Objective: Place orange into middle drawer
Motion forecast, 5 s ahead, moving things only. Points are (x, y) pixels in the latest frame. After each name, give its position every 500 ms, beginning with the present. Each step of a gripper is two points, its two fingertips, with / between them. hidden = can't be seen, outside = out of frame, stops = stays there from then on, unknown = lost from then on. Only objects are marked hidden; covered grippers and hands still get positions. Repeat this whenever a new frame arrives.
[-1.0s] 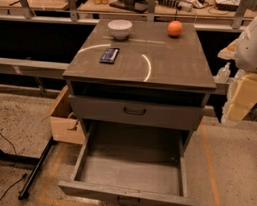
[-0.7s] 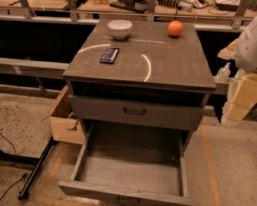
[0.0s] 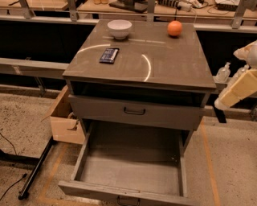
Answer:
robot gripper with yellow fingers: (218, 105)/(235, 54) (208, 92)/(237, 57) (203, 85)/(235, 54) (201, 80)/(235, 51) (196, 71)/(234, 47) (194, 61)/(233, 42) (190, 54)/(229, 39) (182, 43)/(219, 31) (182, 41)/(220, 29) (176, 36)/(214, 26) (172, 31)/(210, 23)

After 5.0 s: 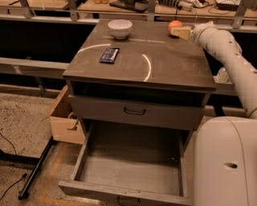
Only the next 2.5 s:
robot gripper with yellow fingers: (172, 31)/(210, 23) (169, 32)/(206, 23) (166, 33)/(202, 23) (163, 34)/(198, 23) (161, 36)/(195, 25) (162, 35)/(194, 25)

